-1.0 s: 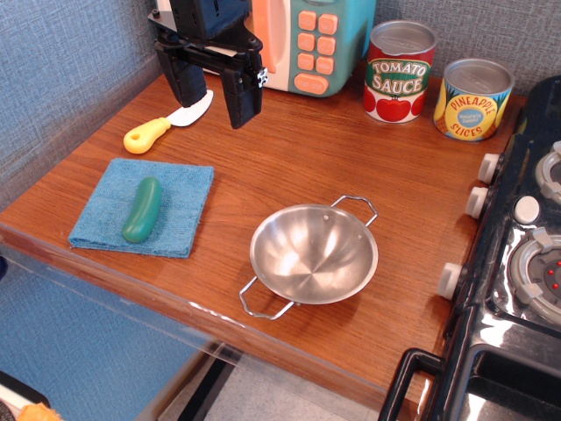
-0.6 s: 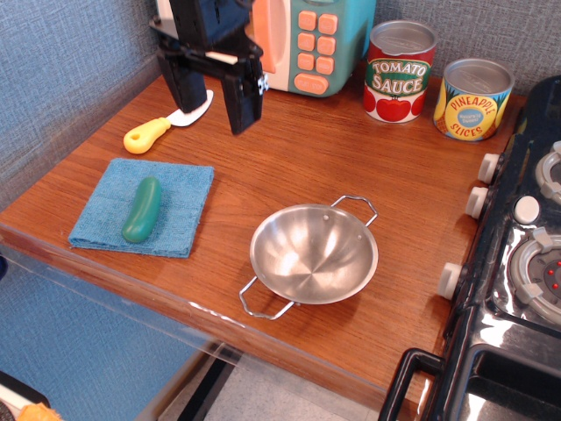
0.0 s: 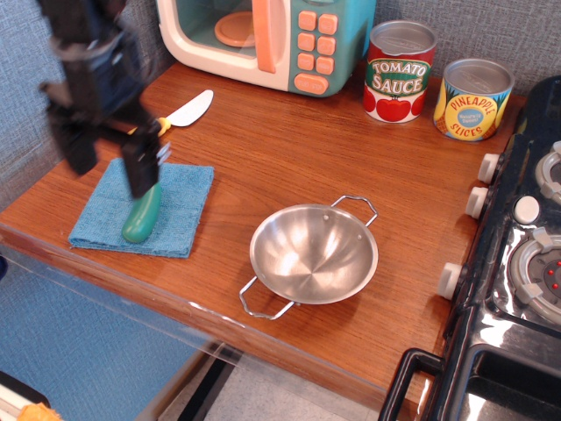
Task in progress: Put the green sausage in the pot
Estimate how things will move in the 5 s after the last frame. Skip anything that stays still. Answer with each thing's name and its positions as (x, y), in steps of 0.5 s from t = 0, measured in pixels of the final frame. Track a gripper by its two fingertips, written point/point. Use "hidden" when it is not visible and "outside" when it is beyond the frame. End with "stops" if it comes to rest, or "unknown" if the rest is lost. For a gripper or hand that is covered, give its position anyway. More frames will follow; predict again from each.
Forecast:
green sausage: (143, 210) (143, 210) (143, 210) (140, 202) (145, 155) (243, 154) (342, 153) (332, 179) (297, 225) (310, 267) (308, 257)
black robot gripper: (83, 171)/(140, 195) (86, 203)/(145, 223) (103, 216)/(159, 234) (118, 212)/(150, 226) (125, 165)/(159, 180) (223, 162)/(256, 181) (321, 160)/(352, 182) (310, 185)/(339, 209) (275, 230)/(301, 255) (270, 223)/(306, 253) (228, 148)/(288, 182)

